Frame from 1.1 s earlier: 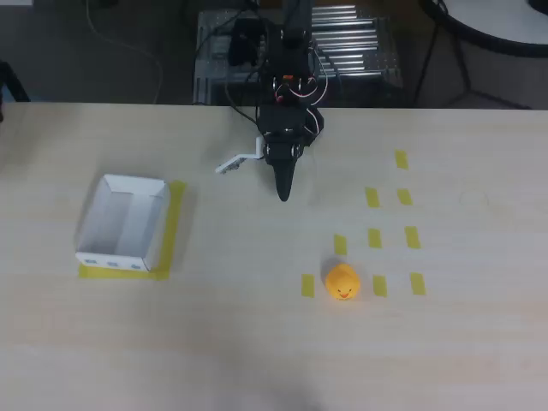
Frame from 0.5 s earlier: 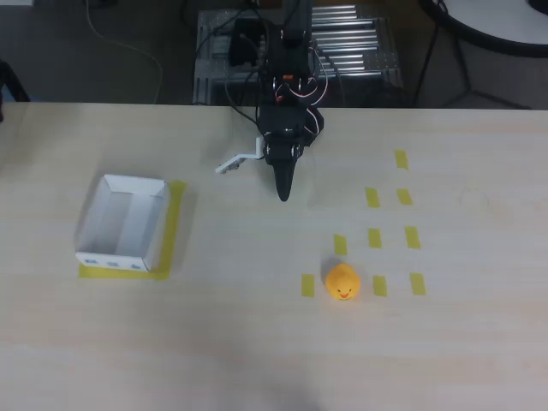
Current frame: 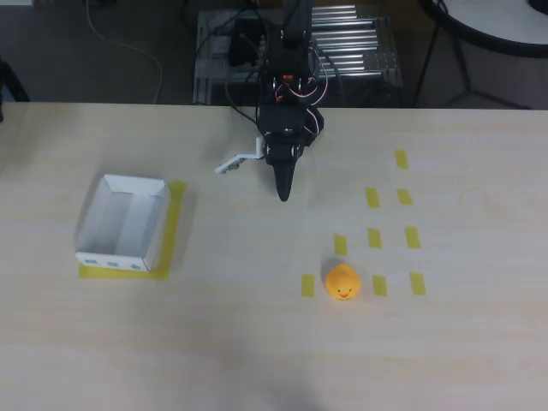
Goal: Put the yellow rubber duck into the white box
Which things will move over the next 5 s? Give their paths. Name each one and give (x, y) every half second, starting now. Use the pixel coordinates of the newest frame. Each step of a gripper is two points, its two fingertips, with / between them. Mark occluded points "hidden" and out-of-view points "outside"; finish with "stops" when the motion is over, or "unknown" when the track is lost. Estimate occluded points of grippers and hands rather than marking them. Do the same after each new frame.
yellow rubber duck: (342, 282) (342, 282) (342, 282) (342, 282) (342, 282) (342, 282) (325, 262) (251, 233) (145, 207) (106, 208) (111, 222)
gripper: (285, 201)/(285, 201) (285, 201)/(285, 201) (285, 200)/(285, 200) (288, 213)/(298, 230) (325, 247)/(360, 288) (326, 265)/(358, 306) (327, 272)/(335, 285) (200, 136)/(195, 133) (86, 170)/(75, 170) (109, 205)/(102, 211) (115, 208)/(98, 227)

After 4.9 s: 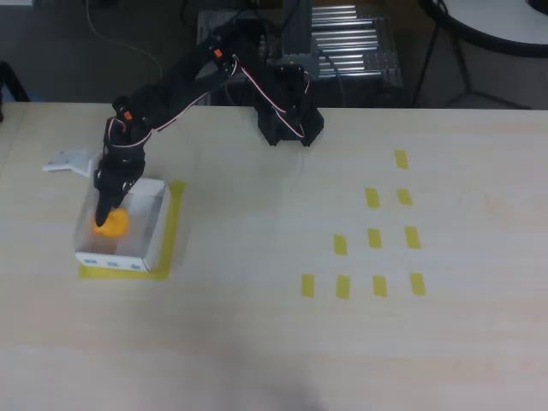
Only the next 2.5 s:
gripper: (115, 209)/(101, 224) (110, 195)/(98, 201) (270, 181)/(270, 181) (284, 198)/(284, 198) stops

